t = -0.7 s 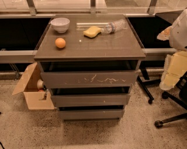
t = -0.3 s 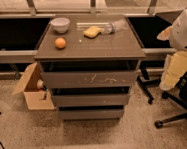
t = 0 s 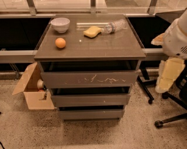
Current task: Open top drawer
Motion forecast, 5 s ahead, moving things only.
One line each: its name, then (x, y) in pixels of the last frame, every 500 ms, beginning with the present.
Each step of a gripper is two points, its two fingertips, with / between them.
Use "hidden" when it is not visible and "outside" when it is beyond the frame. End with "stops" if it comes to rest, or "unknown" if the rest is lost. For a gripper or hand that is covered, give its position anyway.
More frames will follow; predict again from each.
gray scratched top drawer: (90, 77) (90, 77) (90, 77) (90, 77) (90, 77) (90, 77) (90, 77) (90, 77) (90, 77) (89, 81) (90, 84)
robot gripper with yellow fingers: (152, 43)/(160, 91) (138, 57)/(150, 99) (130, 63)/(144, 101) (125, 66)/(139, 101) (120, 68)/(133, 99) (118, 67)/(128, 97) (117, 67)/(125, 95) (116, 68)/(122, 93) (116, 70)/(119, 90) (116, 75)/(118, 86) (116, 78)/(118, 85)

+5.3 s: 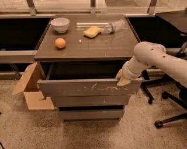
gray scratched top drawer: (90, 84) (90, 84) (90, 84) (90, 84) (90, 84) (90, 85) (90, 88) (90, 92) (90, 96) (90, 98) (90, 98)
robot gripper with yellow fingers: (116, 78)/(118, 85) (116, 78)/(118, 85) (116, 72)/(121, 92) (115, 68)/(124, 98) (114, 73)/(122, 99) (112, 78)/(120, 101) (111, 84)/(116, 96) (112, 87)/(116, 96) (113, 92)/(116, 100) (114, 94)/(117, 102) (114, 94)/(117, 102)

